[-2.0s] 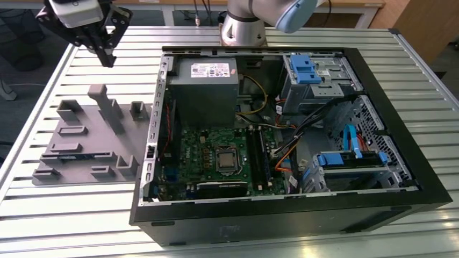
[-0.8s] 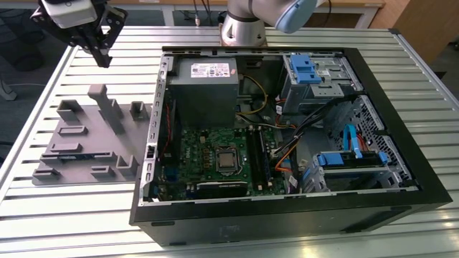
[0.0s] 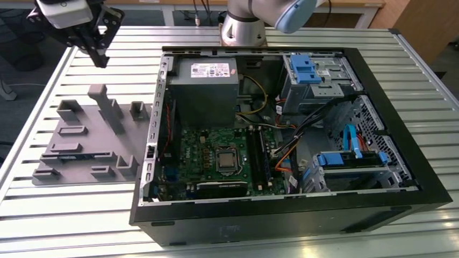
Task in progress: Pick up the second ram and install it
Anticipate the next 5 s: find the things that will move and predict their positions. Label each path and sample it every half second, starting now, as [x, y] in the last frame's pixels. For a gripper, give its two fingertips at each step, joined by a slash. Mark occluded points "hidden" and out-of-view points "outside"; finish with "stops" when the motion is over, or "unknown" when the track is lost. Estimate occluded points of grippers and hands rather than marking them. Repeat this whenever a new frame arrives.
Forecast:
gripper: [103, 66]/[102, 66] [101, 66]/[100, 66] [98, 66]/[98, 66] [96, 66]/[96, 66] [94, 66]/[94, 66] [90, 66]/[90, 66] [84, 67]/[84, 67] [77, 70]/[77, 70] [67, 73]/[66, 73] [55, 75]/[55, 75] [53, 75]/[53, 75]

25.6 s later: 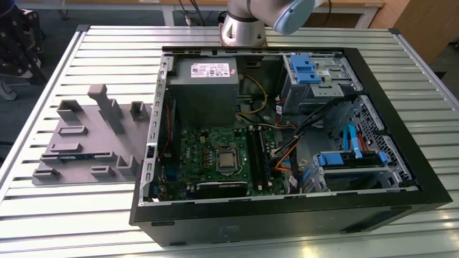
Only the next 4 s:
gripper: [39, 84]/[39, 84] [40, 85]/[39, 85] [38, 87]/[38, 87] [38, 87]/[38, 87] [38, 87]/[38, 87] [39, 86]/[38, 88] [41, 82]/[35, 92] [42, 80]/[34, 94] [41, 82]/[33, 96]

